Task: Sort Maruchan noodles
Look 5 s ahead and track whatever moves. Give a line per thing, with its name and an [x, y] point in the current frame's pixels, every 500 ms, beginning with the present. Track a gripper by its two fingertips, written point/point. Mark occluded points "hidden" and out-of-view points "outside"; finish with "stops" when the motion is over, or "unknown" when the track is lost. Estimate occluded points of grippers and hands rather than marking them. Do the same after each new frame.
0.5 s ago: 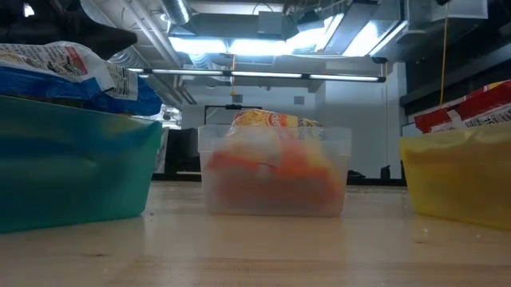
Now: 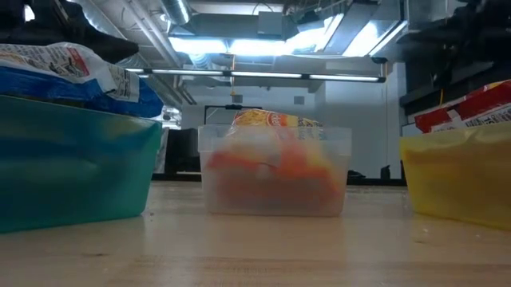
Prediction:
robot's left gripper: [137, 48]/[137, 48] [137, 62]/[137, 62] stops
robot's right gripper: [410, 30]/[403, 46] [398, 59]/[391, 71] [394, 68]/[389, 78] stops

